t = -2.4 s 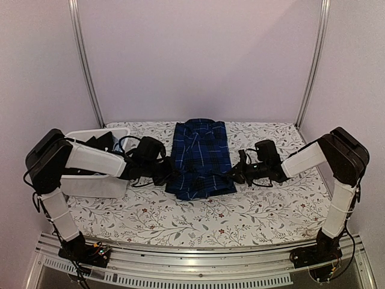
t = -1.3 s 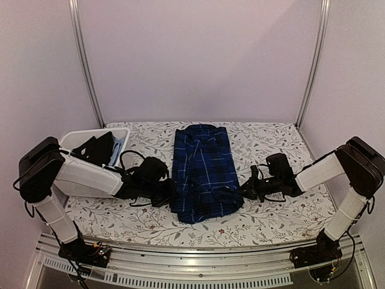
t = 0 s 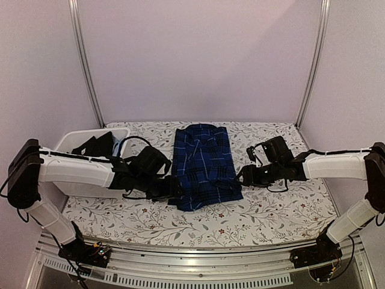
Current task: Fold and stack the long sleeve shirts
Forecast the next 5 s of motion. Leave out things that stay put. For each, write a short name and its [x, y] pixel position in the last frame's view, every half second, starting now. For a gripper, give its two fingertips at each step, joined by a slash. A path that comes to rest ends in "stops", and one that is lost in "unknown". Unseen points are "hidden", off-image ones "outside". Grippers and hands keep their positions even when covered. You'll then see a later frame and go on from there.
robot's left gripper: [171, 196]/[184, 194] [169, 203]/[182, 201] [178, 199]/[185, 198] [180, 195]/[186, 194] [175, 194]/[185, 192] [181, 196]/[189, 195] [186, 195]/[187, 195] [187, 192]/[187, 192] [183, 196]/[191, 193] [187, 202]/[195, 200] [192, 202]/[194, 202]
robot's right gripper: [235, 180]/[246, 182] [231, 189]/[244, 187] [232, 190]/[240, 188] [233, 181]/[234, 181] [234, 182]/[234, 182] [232, 182]/[238, 181] [233, 185]/[245, 183] [236, 185]/[244, 184] [238, 184]/[239, 184] stops

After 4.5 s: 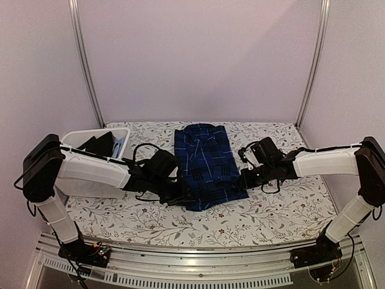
robot's left gripper: [188, 202]/[195, 199] [191, 203]/[194, 202] [191, 184]/[191, 184] [189, 169]/[189, 169] [182, 164]/[190, 159] [177, 155]/[191, 149] [175, 155]/[187, 150] [181, 177]/[186, 176] [188, 188]/[191, 188] [192, 165]/[196, 164] [192, 166]/[195, 165]
robot's right gripper: [238, 183]/[238, 183] [238, 182]/[238, 182] [231, 169]/[231, 169] [235, 163]/[235, 163] [232, 157]/[242, 158] [226, 156]/[233, 156] [211, 169]/[212, 169] [208, 166]/[210, 166] [206, 151]/[213, 151] [221, 150]/[230, 150] [229, 156]/[237, 156]

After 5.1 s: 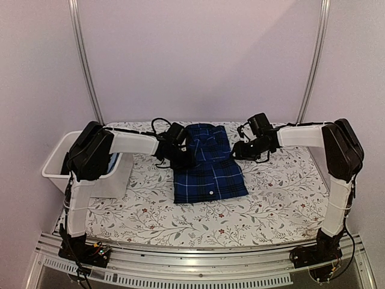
blue plaid long sleeve shirt: [206, 166] [206, 166] [206, 166] [206, 166] [206, 166] [209, 168] [217, 174] [219, 178] stops
robot's left gripper: [192, 166]/[195, 165] [192, 166]/[195, 166] [191, 166]/[195, 165] [185, 153]/[194, 152] [184, 177]/[188, 176] [185, 178]/[189, 178] [193, 187]/[198, 186] [184, 186]/[192, 185] [182, 213]/[188, 213] [172, 219]/[179, 219] [176, 218]/[183, 218]
robot's right gripper: [230, 157]/[239, 157] [230, 164]/[235, 165] [232, 160]/[234, 160] [232, 155]/[242, 155] [225, 160]/[231, 160] [228, 167]/[233, 167] [241, 180]/[247, 181] [247, 188]/[254, 189] [250, 217]/[255, 218] [258, 222]/[264, 223] [254, 222]/[259, 223]

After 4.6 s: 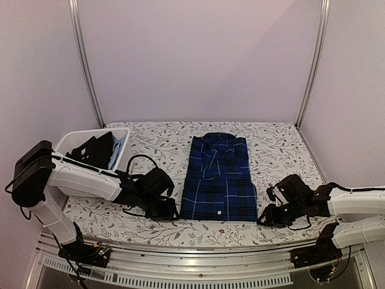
blue plaid long sleeve shirt: [219, 179] [219, 179] [219, 179] [218, 180] [217, 177] [216, 170] [215, 155] [220, 181] [222, 191] [222, 188] [221, 187]
robot's left gripper: [172, 219]/[179, 219] [177, 218]/[183, 218] [181, 219]/[183, 218] [183, 220]/[183, 220] [181, 217]/[181, 217] [188, 175]/[188, 175] [190, 139]/[190, 139] [188, 167]/[188, 167] [186, 169]/[186, 169] [180, 166]/[190, 163] [201, 176]/[207, 175]
robot's right gripper: [258, 222]/[264, 223] [254, 222]/[258, 223] [256, 222]/[257, 223] [259, 218]/[259, 218] [259, 209]/[259, 209] [250, 166]/[250, 166] [239, 142]/[239, 142] [242, 166]/[242, 166] [251, 167]/[251, 167] [245, 157]/[254, 160] [230, 161]/[235, 161]

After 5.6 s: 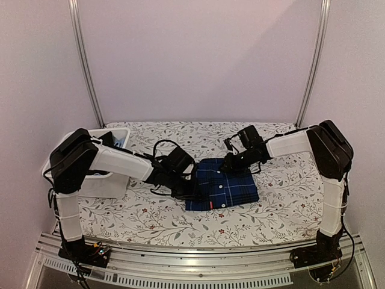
blue plaid long sleeve shirt: [221, 185] [220, 184] [219, 184] [218, 184] [218, 184] [218, 184] [218, 184] [218, 184] [218, 183] [214, 183] [203, 184]
robot's left gripper: [198, 197]/[201, 197] [201, 180]/[204, 180] [190, 172]/[193, 171] [187, 171]/[192, 170] [178, 185]/[186, 183] [179, 193]/[189, 190] [181, 192]/[190, 189] [183, 189]/[190, 187] [185, 187]/[190, 186] [188, 186]/[188, 186] [173, 180]/[173, 180]
robot's right gripper: [221, 169]/[225, 169] [224, 158]/[230, 158] [233, 192]/[238, 193] [237, 197]/[243, 198] [233, 165]/[239, 166] [238, 169]/[243, 171] [239, 164]/[244, 165] [247, 183]/[251, 184] [248, 188]/[252, 189] [248, 189]/[252, 189] [237, 178]/[241, 179]

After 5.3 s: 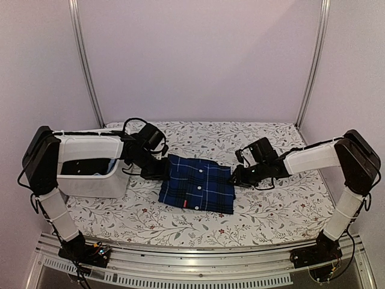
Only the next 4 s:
blue plaid long sleeve shirt: [198, 185] [190, 177] [180, 159] [178, 156] [177, 154] [178, 154] [179, 154] [195, 161] [208, 175]
robot's left gripper: [168, 179]/[168, 179] [169, 169]/[169, 169] [180, 138]/[180, 138] [185, 134]/[185, 134] [184, 133]/[184, 133] [186, 133]/[186, 133] [190, 132]/[190, 132] [206, 141]/[206, 141] [240, 168]/[252, 167]
robot's right gripper: [228, 182]/[231, 182] [221, 185]/[221, 185] [187, 177]/[187, 177] [176, 175]/[176, 175] [185, 180]/[186, 180] [181, 187]/[181, 188] [188, 192]/[188, 192] [227, 160]/[230, 161] [253, 159]/[263, 164]

